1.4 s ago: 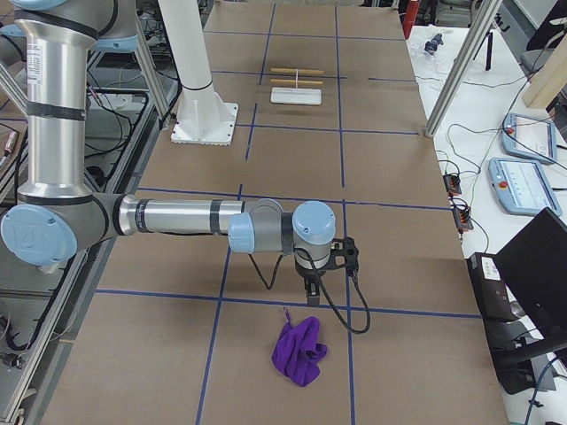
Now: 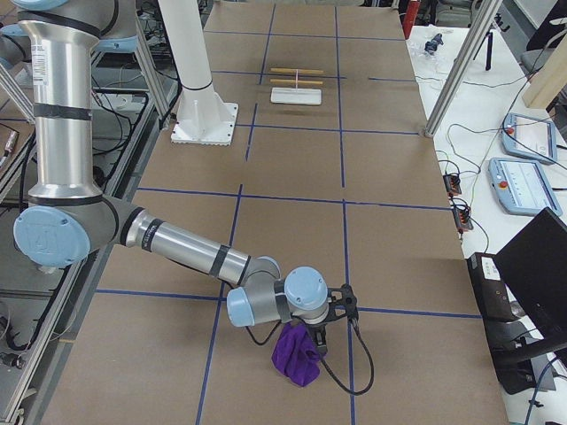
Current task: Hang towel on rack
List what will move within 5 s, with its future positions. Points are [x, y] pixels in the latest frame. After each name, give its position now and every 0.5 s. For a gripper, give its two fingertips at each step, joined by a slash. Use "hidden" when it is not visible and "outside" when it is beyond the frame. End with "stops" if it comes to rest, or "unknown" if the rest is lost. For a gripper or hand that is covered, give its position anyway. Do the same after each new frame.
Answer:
purple towel: [299, 352] [299, 352] [299, 352] [308, 339] [325, 314] [342, 287] [351, 202] [358, 121] [346, 97] [335, 86] [327, 79]
robot's left gripper: outside outside outside outside outside outside outside/[348, 2] [357, 11]/[360, 11] [348, 32]/[357, 25] [333, 53]/[345, 44] [326, 62]/[337, 53]
robot's right gripper: [315, 309]/[322, 341] [299, 330]/[308, 361] [286, 338]/[293, 369] [293, 341]/[297, 355] [308, 328]/[309, 331] [350, 272]/[351, 274] [380, 177]/[380, 179] [362, 113]/[362, 114] [343, 82]/[343, 84] [329, 71]/[329, 73] [327, 69]/[327, 71]

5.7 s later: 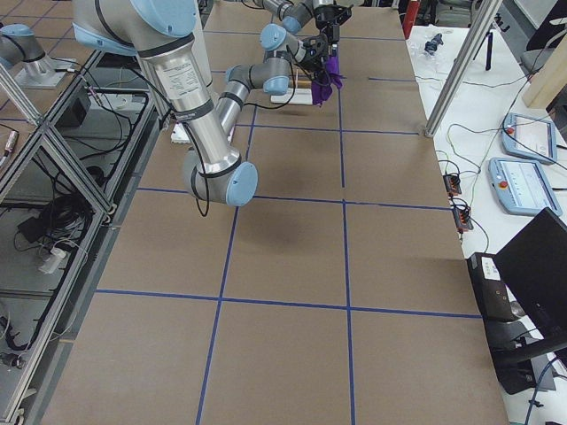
purple towel: [326, 79] [325, 81] [325, 83] [325, 81] [326, 75] [327, 69] [322, 67] [311, 69] [300, 71] stops
robot's left gripper: [326, 63]/[333, 58] [329, 62]/[330, 61] [328, 60]/[329, 60] [328, 59]/[328, 59] [327, 48]/[327, 47] [333, 35]/[333, 34] [322, 50]/[322, 49] [307, 50]/[307, 50] [301, 47]/[301, 47] [302, 40]/[302, 40] [301, 42]/[304, 45]
robot's right gripper: [325, 69]/[325, 71] [322, 68]/[323, 69] [321, 67]/[321, 69] [316, 57]/[318, 77] [312, 70]/[313, 92] [305, 108]/[308, 129] [308, 160]/[314, 181] [312, 212]/[321, 235] [309, 228]/[317, 254] [308, 233]/[315, 260] [309, 236]/[316, 263]

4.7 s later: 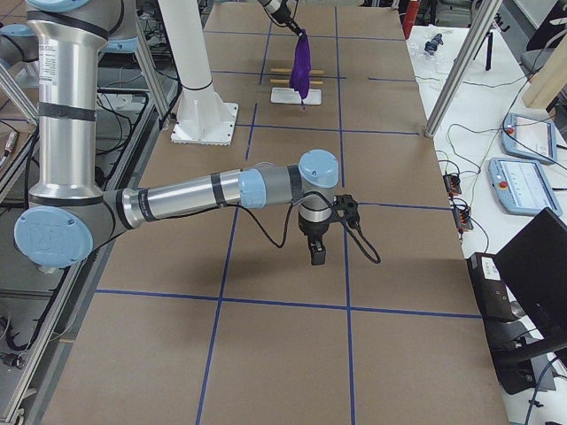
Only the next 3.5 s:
purple towel: [300, 67] [301, 75] [302, 81] stops
robot's left gripper: [302, 41]/[302, 41] [299, 42]/[303, 46] [308, 30]/[309, 40] [321, 16]/[319, 27] [326, 2]/[322, 12] outside/[317, 2] outside/[313, 2] outside/[313, 2]
robot's right gripper: [308, 235]/[315, 262] [308, 239]/[316, 266] [304, 249]/[310, 277] [303, 251]/[307, 281] [306, 252]/[309, 283] [306, 254]/[308, 285] [302, 261]/[302, 293] [301, 264]/[302, 296]

